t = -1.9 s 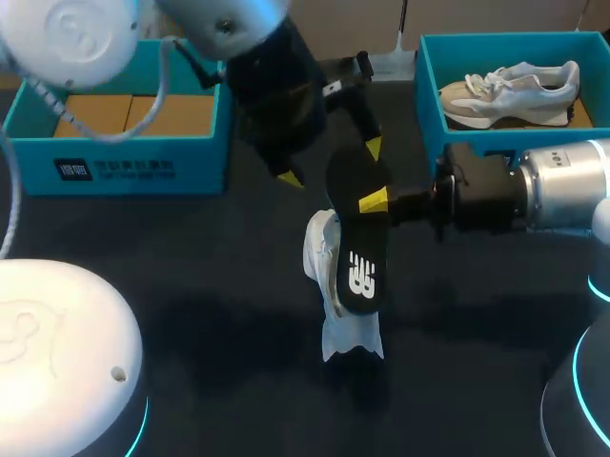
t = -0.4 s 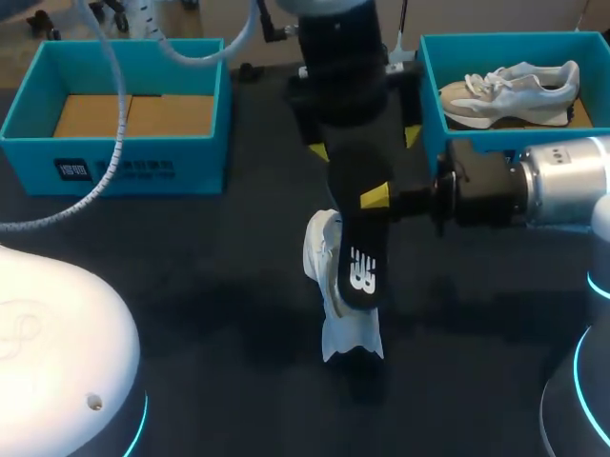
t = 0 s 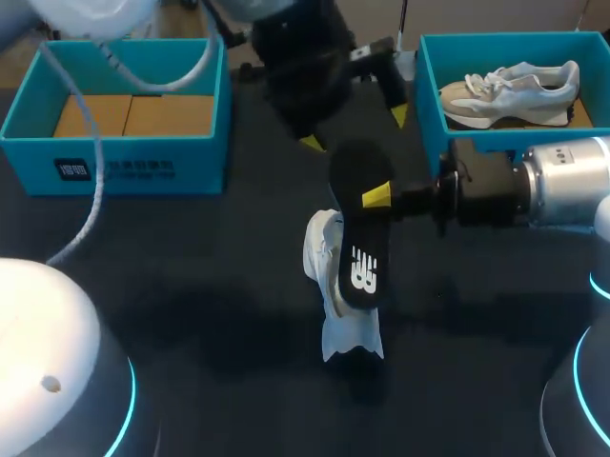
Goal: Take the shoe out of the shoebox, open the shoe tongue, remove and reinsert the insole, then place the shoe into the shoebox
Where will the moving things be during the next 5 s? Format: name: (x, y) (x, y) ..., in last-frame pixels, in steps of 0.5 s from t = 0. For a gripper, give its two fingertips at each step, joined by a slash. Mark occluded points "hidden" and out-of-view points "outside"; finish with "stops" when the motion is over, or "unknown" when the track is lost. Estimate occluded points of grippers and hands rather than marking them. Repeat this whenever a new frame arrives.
black and blue insole: (362, 220) (363, 219) (369, 208) (372, 204) (372, 209) (371, 209) (366, 210) (358, 215) (354, 218) (349, 221) (347, 227)
robot's left gripper: (395, 121)/(327, 145) (363, 126)/(304, 156) (337, 115)/(293, 156) (322, 115)/(295, 164) (316, 126)/(299, 179) (307, 136)/(292, 189) (305, 152)/(296, 198) (327, 169)/(325, 195) (346, 169)/(344, 189) (360, 175)/(358, 194) (360, 186)/(359, 190)
robot's right gripper: (363, 205)/(363, 206) (364, 203)/(364, 205) (370, 190)/(370, 192) (372, 188)/(372, 190) (373, 195)/(373, 196) (371, 191)/(372, 193) (368, 191)/(369, 193) (357, 200)/(357, 202) (348, 205)/(348, 206) stops

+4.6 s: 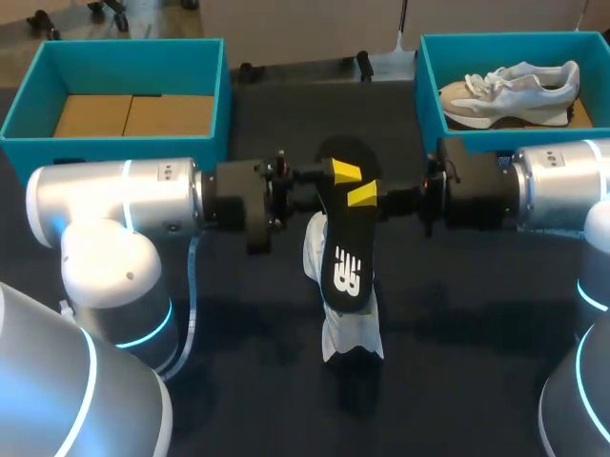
black and blue insole: (348, 222) (346, 228) (345, 235) (338, 240) (333, 236) (328, 227) (315, 217) (301, 205) (295, 217) (301, 243) (306, 249)
robot's left gripper: (360, 177)/(358, 194) (360, 187)/(360, 190) (357, 192)/(356, 195) (349, 213)/(349, 217) (348, 215)/(348, 219) (348, 214)/(348, 218) (333, 213)/(333, 217) (321, 207)/(321, 211) (318, 221)/(318, 225) (325, 250)/(325, 254) (334, 258)/(334, 262)
robot's right gripper: (348, 203)/(348, 205) (349, 205)/(349, 207) (360, 201)/(363, 220) (390, 201)/(400, 224) (407, 199)/(417, 202) (408, 204)/(418, 206) (424, 206)/(429, 179) (427, 204)/(425, 169) (441, 239)/(438, 183) (435, 276)/(430, 217) (418, 288)/(412, 232)

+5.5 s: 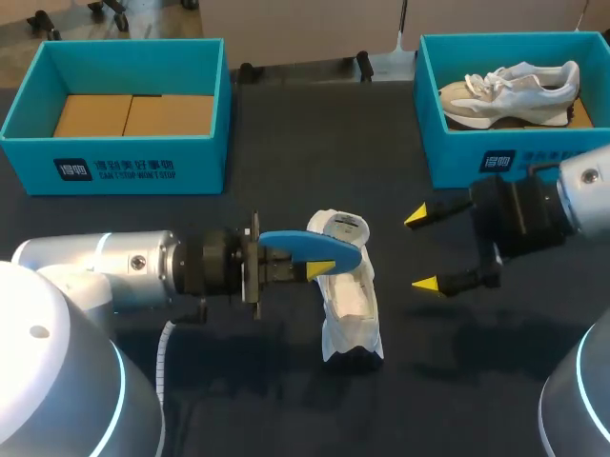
black and blue insole: (312, 250) (312, 251) (317, 253) (335, 258) (342, 255) (344, 257) (350, 263) (358, 270) (360, 275) (357, 283) (356, 288)
robot's left gripper: (335, 258)/(335, 262) (334, 258)/(335, 261) (334, 261)/(334, 265) (348, 262)/(348, 265) (354, 256)/(354, 260) (352, 261)/(353, 264) (357, 272)/(357, 275) (368, 276)/(368, 280) (368, 279)/(368, 283) (364, 283)/(364, 287) (358, 287)/(358, 290)
robot's right gripper: (416, 286)/(409, 230) (416, 285)/(409, 230) (423, 295)/(414, 238) (426, 293)/(414, 238) (410, 291)/(400, 237) (402, 294)/(389, 241) stops

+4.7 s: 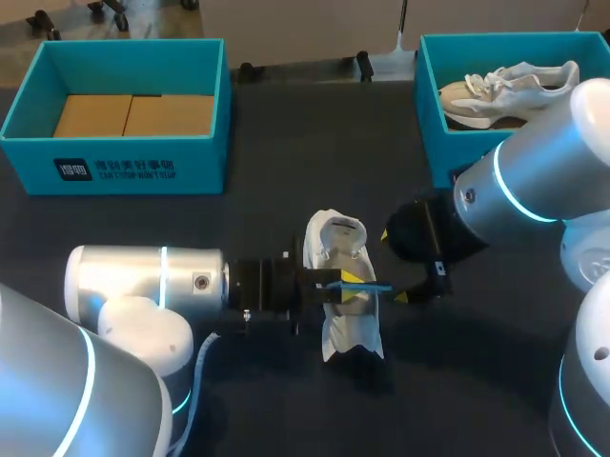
robot's left gripper: (361, 285)/(361, 289) (358, 287)/(358, 290) (359, 273)/(361, 295) (352, 292)/(352, 297) (349, 290)/(349, 293) (350, 282)/(351, 291) (356, 291)/(356, 298) (353, 285)/(353, 289) (355, 279)/(355, 292) (360, 292)/(360, 295) (356, 292)/(356, 296)

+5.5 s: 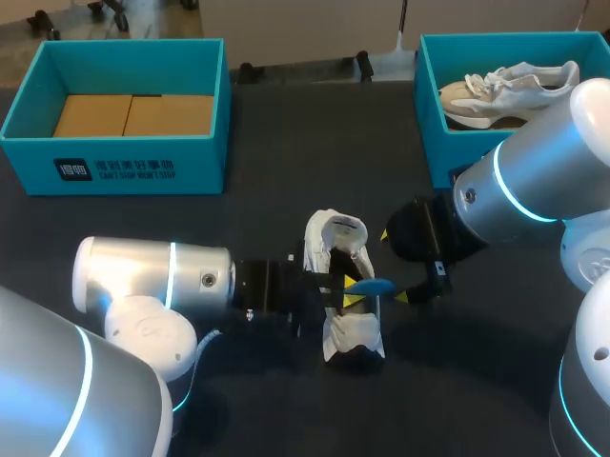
robot's left gripper: (363, 292)/(363, 295) (360, 298)/(360, 301) (362, 279)/(361, 300) (356, 301)/(355, 304) (360, 287)/(359, 303) (361, 302)/(361, 306) (356, 305)/(356, 308) (362, 290)/(359, 309) (358, 310)/(357, 313) (362, 288)/(358, 307) (354, 275)/(351, 296)

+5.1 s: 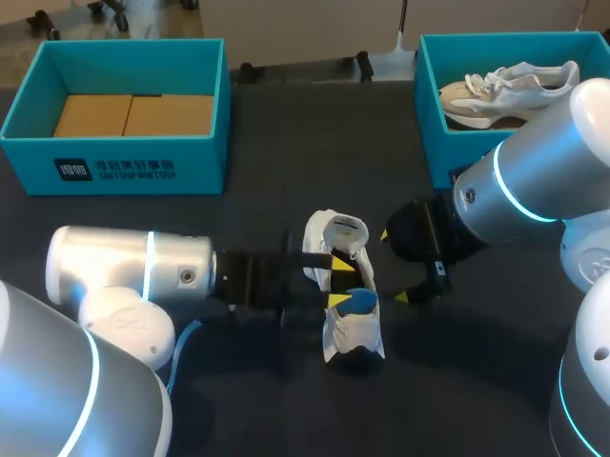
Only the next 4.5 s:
robot's left gripper: (352, 272)/(350, 294) (345, 265)/(343, 284) (360, 280)/(355, 299) (347, 277)/(341, 301) (335, 261)/(322, 286) (332, 244)/(300, 281) (333, 239)/(289, 277) (335, 238)/(290, 275) (321, 235)/(268, 266) (317, 238)/(280, 254)
robot's right gripper: (400, 295)/(388, 243) (400, 295)/(388, 243) (400, 295)/(388, 243) (400, 295)/(388, 243) (400, 295)/(388, 243) (400, 296)/(388, 244) (440, 276)/(431, 225) (489, 237)/(478, 186) (521, 212)/(505, 161) (521, 213)/(506, 162)

